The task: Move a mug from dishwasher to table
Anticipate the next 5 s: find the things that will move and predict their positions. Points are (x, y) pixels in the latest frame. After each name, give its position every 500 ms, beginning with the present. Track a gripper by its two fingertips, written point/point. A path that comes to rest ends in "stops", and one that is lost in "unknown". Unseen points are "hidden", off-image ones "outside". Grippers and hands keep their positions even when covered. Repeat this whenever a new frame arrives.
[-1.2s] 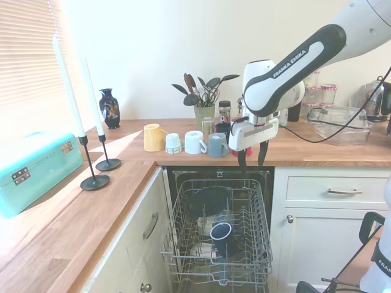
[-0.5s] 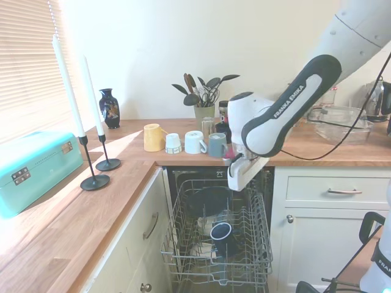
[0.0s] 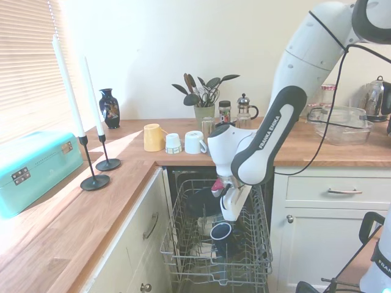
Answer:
dark blue mug: (225, 240) (225, 240) (225, 240) (225, 240) (224, 240) (223, 239) (222, 238) (221, 237) (219, 236) (216, 230) (205, 216)
gripper: (251, 213)/(244, 230) (241, 222)/(237, 241) (241, 231)/(238, 249) (237, 229)/(235, 247) (235, 232)/(234, 249) (234, 232)/(233, 248) (234, 234)/(232, 246) (235, 235)/(234, 242) (234, 238)/(234, 239) (230, 234)/(230, 235) (214, 222)/(214, 223)

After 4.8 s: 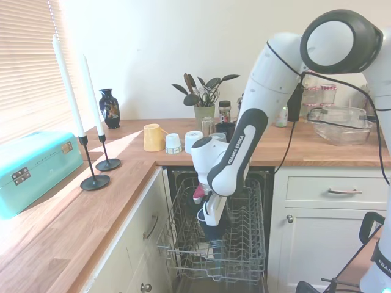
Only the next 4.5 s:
dark blue mug: (213, 223) (195, 207) (184, 180) (180, 152) (184, 145) (177, 157) (193, 148) (189, 145) (193, 144) (196, 143)
gripper: (225, 225)/(225, 226) (207, 215)/(207, 215) (195, 187)/(195, 187) (190, 157)/(189, 157) (192, 152)/(191, 152) (187, 162)/(186, 163) (201, 155)/(201, 155) (196, 151)/(196, 151) (198, 152)/(197, 152) (203, 150)/(202, 150)

